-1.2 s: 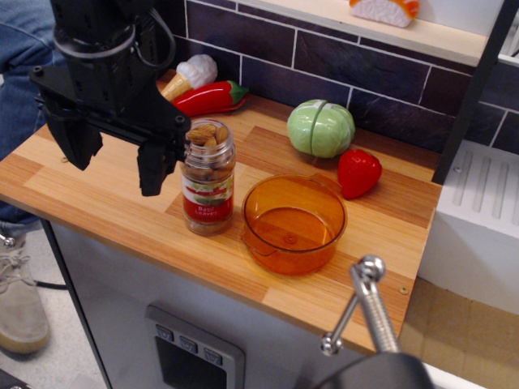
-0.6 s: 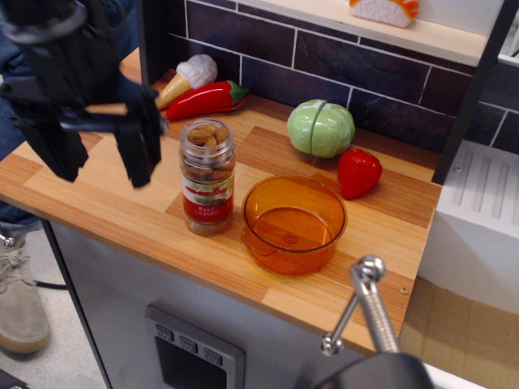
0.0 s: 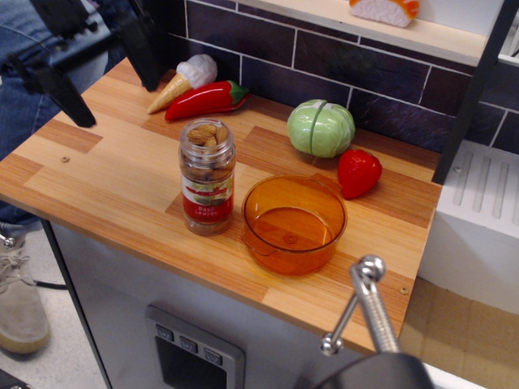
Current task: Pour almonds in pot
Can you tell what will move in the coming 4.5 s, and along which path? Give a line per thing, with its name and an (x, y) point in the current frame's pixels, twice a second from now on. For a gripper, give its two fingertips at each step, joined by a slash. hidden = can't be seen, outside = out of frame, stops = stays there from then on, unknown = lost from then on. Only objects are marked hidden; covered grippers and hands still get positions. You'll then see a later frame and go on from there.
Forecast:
clear jar of almonds with red label: (208, 178) (208, 178) (208, 178) (213, 186) (218, 186) (227, 140) (247, 96) (270, 93) (289, 113) (307, 131)
black robot gripper: (88, 126)/(152, 89) (110, 147)/(167, 119) (139, 167)/(190, 142) (168, 192)/(220, 165) (183, 203)/(235, 176) (195, 157)/(243, 130) (217, 115)/(260, 87) (239, 109)/(283, 81) (254, 122)/(300, 95) (270, 127)/(316, 102)

